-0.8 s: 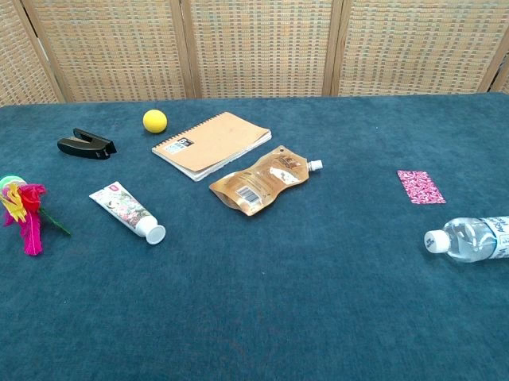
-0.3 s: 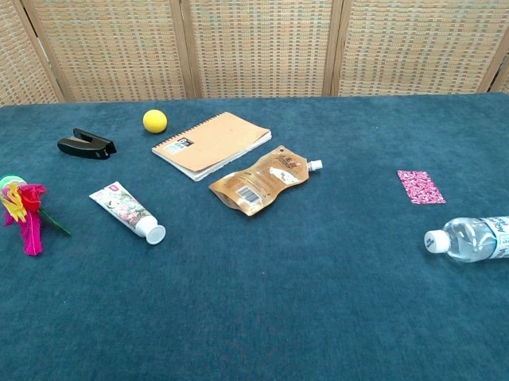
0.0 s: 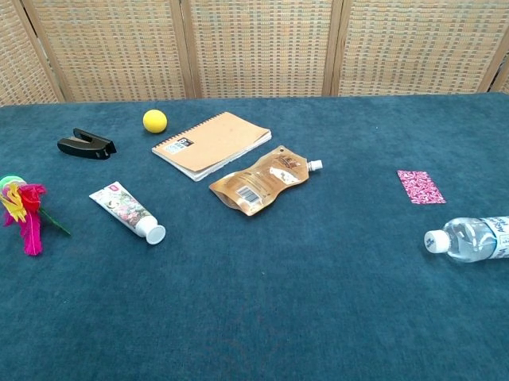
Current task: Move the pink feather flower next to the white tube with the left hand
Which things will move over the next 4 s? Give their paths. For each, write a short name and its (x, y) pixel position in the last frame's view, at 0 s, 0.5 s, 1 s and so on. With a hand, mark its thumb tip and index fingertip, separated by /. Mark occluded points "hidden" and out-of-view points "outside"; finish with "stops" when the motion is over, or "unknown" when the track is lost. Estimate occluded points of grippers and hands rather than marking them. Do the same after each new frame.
pink multicolored feather flower (shuttlecock): (26, 212) (26, 212) (26, 212) (27, 201) (29, 190) (39, 188) (41, 225) (37, 231) (37, 231)
left black robot hand: outside (0, 205)/(29, 190) (3, 205)/(21, 196) (1, 181)/(10, 173) (0, 159)/(1, 151) (0, 153)/(0, 145) (0, 178)/(0, 169) outside outside

